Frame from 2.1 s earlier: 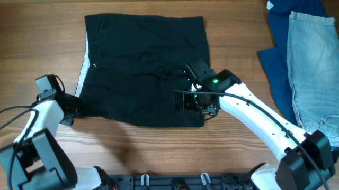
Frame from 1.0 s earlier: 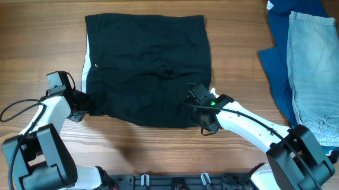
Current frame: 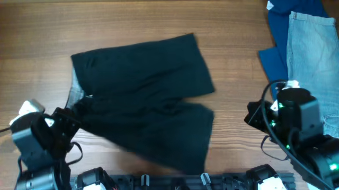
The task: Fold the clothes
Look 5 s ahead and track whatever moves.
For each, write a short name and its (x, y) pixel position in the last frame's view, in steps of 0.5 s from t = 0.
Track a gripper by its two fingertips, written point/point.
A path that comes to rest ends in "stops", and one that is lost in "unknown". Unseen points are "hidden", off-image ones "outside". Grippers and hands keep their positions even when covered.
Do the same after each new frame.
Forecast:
black shorts: (147, 101) (141, 105) (141, 105) (146, 95) (151, 83) (153, 80) (153, 80) (152, 80) (152, 78) (153, 78) (154, 81)
robot's left gripper: (68, 109)/(68, 109) (73, 102)/(73, 102) (74, 95)/(74, 95) (72, 89)/(72, 89) (89, 76)/(89, 76) (96, 81)/(96, 80) (96, 82)/(96, 82) (96, 84)/(96, 84) (92, 101)/(92, 101) (94, 122)/(94, 122) (82, 104)/(82, 104)
robot's right gripper: (250, 103)/(250, 103) (206, 99)/(227, 104) (190, 118)/(204, 118) (191, 102)/(191, 102) (206, 76)/(207, 76) (207, 95)/(229, 102) (201, 136)/(217, 142) (204, 137)/(204, 137) (230, 88)/(230, 88) (245, 87)/(245, 87) (212, 52)/(212, 52)

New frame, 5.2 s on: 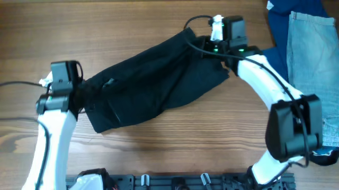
black shorts: (154, 82) (150, 80) (148, 78) (149, 78) (149, 77) stops
robot's left gripper: (82, 92)/(82, 92) (80, 73)/(82, 71) (72, 80)/(91, 62) (86, 84)/(105, 69) (100, 82)/(118, 70) (100, 82)/(118, 70) (99, 82)/(118, 69) (99, 83)/(118, 69) (99, 83)/(118, 70) (101, 87)/(122, 77) (88, 100)/(108, 89)
robot's right gripper: (197, 44)/(198, 44) (188, 38)/(193, 38) (178, 38)/(194, 35) (175, 44)/(175, 44) (174, 48)/(174, 48) (203, 35)/(209, 36) (200, 77)/(205, 78) (203, 79)/(210, 81) (226, 59)/(233, 63) (194, 50)/(208, 47) (193, 58)/(206, 55)

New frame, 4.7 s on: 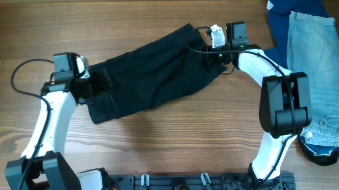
black shorts: (151, 75) (151, 75) (152, 75) (154, 75) (152, 79) (133, 74) (126, 67) (141, 61) (154, 60) (162, 59) (170, 58)
robot's left gripper: (92, 91)/(113, 79) (88, 105)/(108, 94) (86, 95)/(102, 89) (103, 84)/(103, 84) (101, 89)/(101, 89) (73, 64)/(73, 64) (83, 56)/(83, 56) (133, 39)/(133, 39) (148, 38)/(148, 38) (164, 38)/(164, 38) (188, 39)/(188, 39)
robot's right gripper: (193, 56)/(207, 53) (193, 58)/(206, 56) (194, 59)/(207, 56) (195, 59)/(207, 56) (197, 46)/(208, 43) (191, 54)/(191, 54) (172, 71)/(172, 71) (174, 70)/(174, 70) (193, 51)/(193, 51) (186, 65)/(186, 65) (184, 65)/(184, 65)

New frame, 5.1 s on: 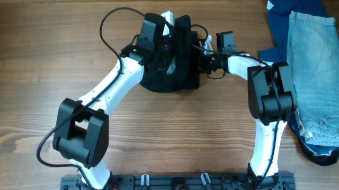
black shorts: (172, 58) (176, 61) (175, 60) (157, 51) (139, 42) (120, 33) (89, 33) (82, 33) (80, 33) (80, 33) (76, 32)
robot's left gripper: (187, 41)/(188, 41) (172, 46)/(194, 40) (141, 48)/(164, 46) (134, 51)/(154, 56) (153, 56)/(153, 56) (97, 44)/(97, 44) (72, 56)/(72, 56) (67, 60)/(79, 47) (66, 33)/(89, 35) (94, 33)/(115, 44) (102, 36)/(109, 41)
robot's right gripper: (184, 65)/(184, 65) (207, 41)/(207, 41) (205, 47)/(213, 52) (207, 50)/(217, 54) (208, 49)/(219, 54) (208, 49)/(219, 54) (209, 50)/(221, 55) stops

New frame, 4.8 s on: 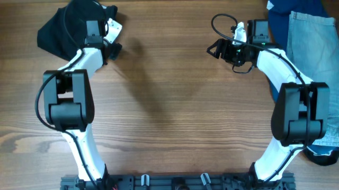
black shorts: (79, 33) (70, 32) (64, 31) stops
robot's left gripper: (97, 34)/(115, 46) (96, 34)/(97, 34) (82, 22)/(82, 22) (71, 18)/(95, 14) outside (73, 8)/(106, 9) (74, 11)/(106, 12) (74, 11)/(106, 12) (74, 11)/(106, 12) (74, 11)/(106, 12) (75, 17)/(107, 19)
robot's right gripper: (208, 50)/(222, 56) (209, 50)/(222, 56) (209, 50)/(222, 56) (209, 50)/(222, 56) (204, 44)/(224, 43) (243, 60)/(279, 44) (257, 79)/(302, 59) (230, 93)/(261, 81) (231, 100)/(259, 95) stops

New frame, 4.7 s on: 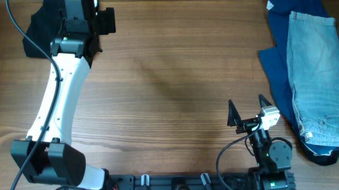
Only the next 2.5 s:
robot's left gripper: (74, 11)/(106, 12) (81, 20)/(112, 20) (69, 81)/(93, 69) (72, 104)/(95, 94) (77, 105)/(100, 98) (77, 105)/(101, 98)

